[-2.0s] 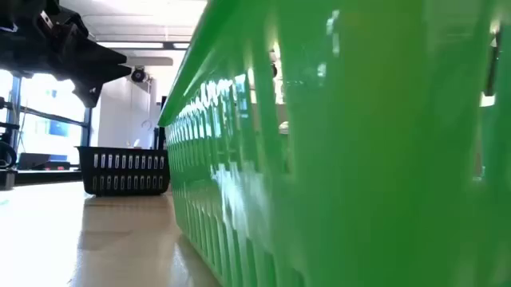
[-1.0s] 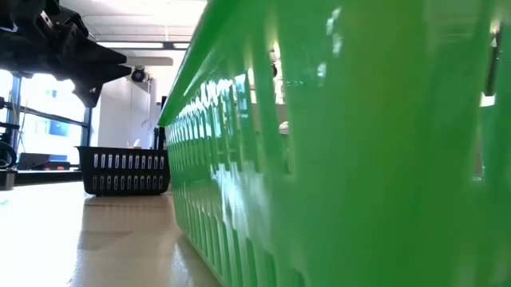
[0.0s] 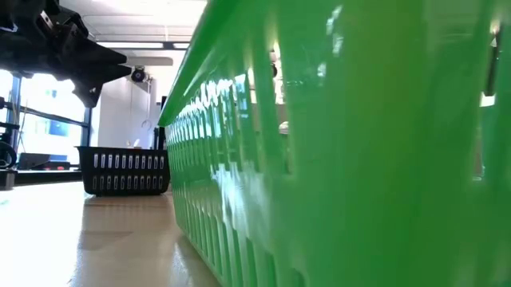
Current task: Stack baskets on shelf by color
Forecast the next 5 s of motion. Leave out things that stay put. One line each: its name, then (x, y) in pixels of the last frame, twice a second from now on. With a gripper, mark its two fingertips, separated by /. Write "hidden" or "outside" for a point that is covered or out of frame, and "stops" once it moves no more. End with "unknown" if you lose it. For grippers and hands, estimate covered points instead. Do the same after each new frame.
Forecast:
robot's left gripper: (133, 71)/(129, 62) (133, 71)/(129, 62) (134, 61)/(131, 47) (134, 67)/(132, 49) (134, 44)/(129, 22) outside (152, 34)/(152, 15) (146, 98)/(146, 86) (138, 140)/(138, 134) (131, 174)/(132, 174) (140, 165)/(140, 165)

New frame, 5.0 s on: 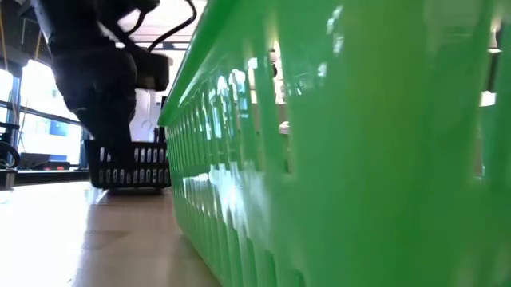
black slotted basket: (130, 164) (174, 77) (200, 56) hidden hidden hidden hidden hidden hidden hidden hidden
robot's left gripper: (140, 165)/(140, 165) (195, 82)/(195, 82) (202, 106)/(202, 106) (205, 124)/(205, 124) (198, 135)/(198, 135) (196, 137)/(196, 137) (196, 137)/(196, 137) (196, 136)/(195, 137) (196, 128)/(195, 128) (212, 101)/(212, 101) (218, 58)/(217, 55)
robot's right gripper: (381, 83)/(381, 98) (381, 83)/(381, 98) (381, 83)/(381, 98) (381, 83)/(381, 98) (381, 83)/(381, 98) (381, 83)/(380, 98) (381, 83)/(380, 98) (381, 83)/(380, 98) (382, 76)/(381, 91) (394, 41)/(392, 58) (413, 13)/(413, 33)

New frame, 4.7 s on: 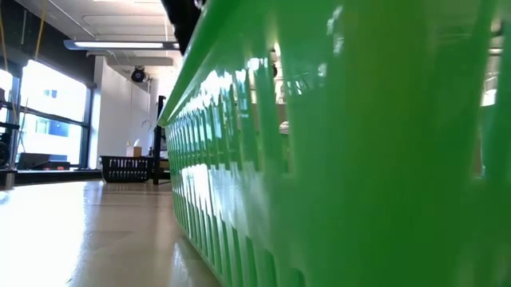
robot's left gripper: (217, 83)/(217, 81) (214, 40)/(212, 35) (200, 21)/(198, 14) (200, 21)/(198, 15) (200, 22)/(198, 14) stops
robot's right gripper: (400, 34)/(399, 51) (425, 0)/(425, 22) outside outside outside outside outside outside outside outside outside

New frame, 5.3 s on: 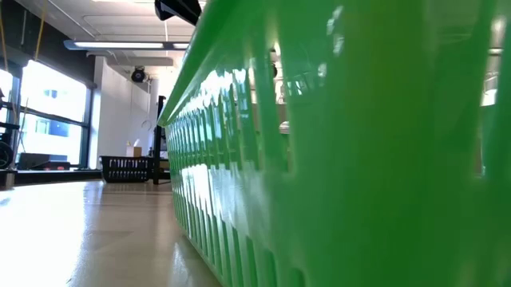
robot's right gripper: outside (318, 34)/(318, 34) (310, 72)/(310, 72) (312, 115)/(312, 115) (320, 141)/(320, 141) (318, 151)/(318, 151) (321, 154)/(321, 154) (323, 149)/(323, 149) (319, 134)/(319, 133) (320, 131)/(318, 132) (310, 142)/(309, 143)

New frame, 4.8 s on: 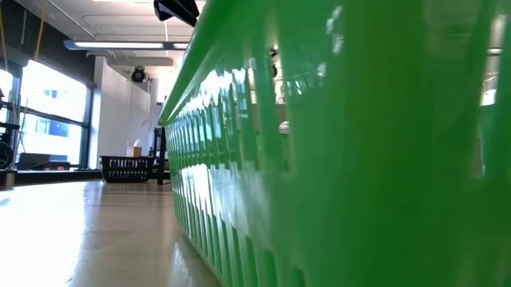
robot's left gripper: (196, 26)/(197, 18) (197, 27)/(198, 20) (197, 28)/(198, 21) (192, 4)/outside outside outside (258, 26)/(252, 5) (262, 81)/(255, 72) (281, 86)/(276, 75) (270, 144)/(263, 145) (267, 151)/(266, 151)
robot's right gripper: (316, 138)/(315, 139) (305, 147)/(305, 147) (300, 142)/(301, 143) (302, 91)/(304, 93) (313, 48)/(316, 52) (329, 43)/(332, 47) stops

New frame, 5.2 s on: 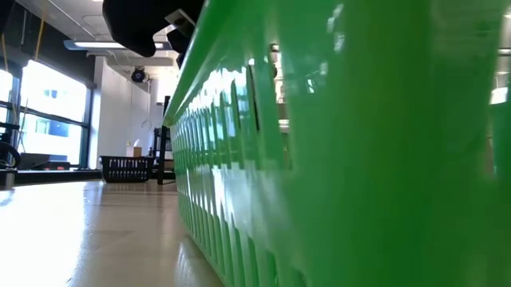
beige basket: hidden (267, 90) (267, 86) (268, 95) (269, 109) (270, 115) (270, 118) (271, 121) (271, 123) (271, 124) (271, 130)
robot's left gripper: (264, 151)/(263, 151) (257, 86)/(257, 86) (257, 71)/(257, 71) (256, 93)/(256, 93) (248, 106)/(248, 106) (244, 111)/(244, 111) (243, 111)/(243, 111) (243, 125)/(243, 125) stops
robot's right gripper: (332, 44)/(335, 48) (331, 45)/(335, 49) (329, 37)/(333, 39) (332, 36)/(336, 38) (333, 48)/(337, 49) (333, 54)/(337, 56) (331, 56)/(335, 58) (330, 56)/(333, 58) (328, 55)/(331, 57) stops

